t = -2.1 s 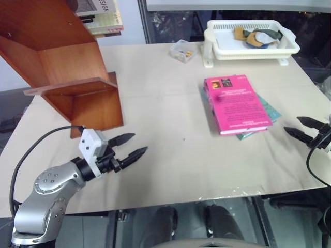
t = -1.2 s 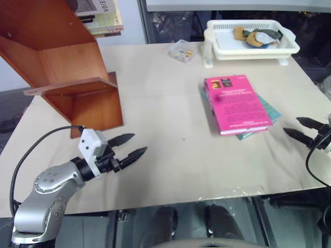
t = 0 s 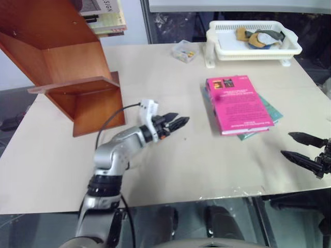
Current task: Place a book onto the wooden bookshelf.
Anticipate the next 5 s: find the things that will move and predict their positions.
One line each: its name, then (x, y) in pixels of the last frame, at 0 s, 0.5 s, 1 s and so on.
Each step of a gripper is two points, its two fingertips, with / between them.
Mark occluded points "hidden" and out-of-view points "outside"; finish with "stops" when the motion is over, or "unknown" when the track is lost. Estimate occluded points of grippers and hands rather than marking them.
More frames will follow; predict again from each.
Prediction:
pink hardcover book: (238, 105) (241, 105) (246, 104) (243, 105) (232, 108) (227, 107) (231, 106) stops
left gripper: (178, 114)/(190, 118) (216, 106)/(221, 104) (224, 112)/(231, 107) (223, 116)/(228, 111) (211, 118)/(215, 114) (207, 116)/(210, 111) (210, 110)/(214, 105) (211, 110)/(215, 105) (212, 111)/(216, 107) (220, 110)/(226, 104) (219, 108)/(224, 101)
right gripper: (288, 133)/(280, 151) (284, 136)/(276, 155) (289, 137)/(279, 159) (290, 136)/(280, 158) (290, 134)/(279, 155) (287, 132)/(277, 153) (285, 130)/(275, 151) (284, 130)/(273, 151) (284, 131)/(274, 152) (287, 133)/(276, 154) (287, 134)/(276, 156)

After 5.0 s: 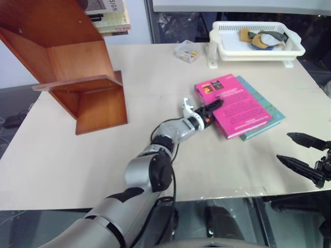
pink hardcover book: (232, 106) (231, 106) (227, 101) (227, 84) (225, 58) (198, 57) (166, 58) (157, 58) (130, 59) (102, 63) (81, 67)
left gripper: (219, 108)/(224, 101) (217, 107)/(221, 100) (212, 103)/(217, 97) (210, 88)/(216, 83) (211, 62)/(218, 65) (196, 49)/(198, 59) (166, 50)/(164, 62) (155, 51)/(155, 63) (129, 52)/(129, 65) (102, 56)/(103, 69) (81, 60)/(83, 74)
right gripper: (287, 134)/(276, 156) (287, 135)/(276, 157) (286, 134)/(275, 156) (284, 132)/(273, 154) (278, 128)/(268, 150) (275, 119)/(269, 139) (285, 95)/(284, 109) (275, 98)/(277, 107) (267, 95)/(269, 104) (262, 91)/(264, 99) (257, 81)/(264, 93)

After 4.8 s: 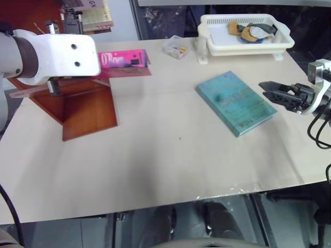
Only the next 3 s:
pink hardcover book: (86, 67) (73, 69) (65, 72) stops
left gripper: (87, 59)/(88, 73) (73, 62)/(76, 75) (63, 64)/(67, 78) (58, 61)/(66, 85) (60, 56)/(72, 84) (104, 60)/(118, 92) (128, 106)/(144, 130)
right gripper: (258, 84)/(262, 93) (257, 76)/(266, 92) (258, 80)/(265, 95) (259, 83)/(265, 98) (259, 84)/(265, 99) (266, 91)/(272, 106) (278, 113)/(280, 129)

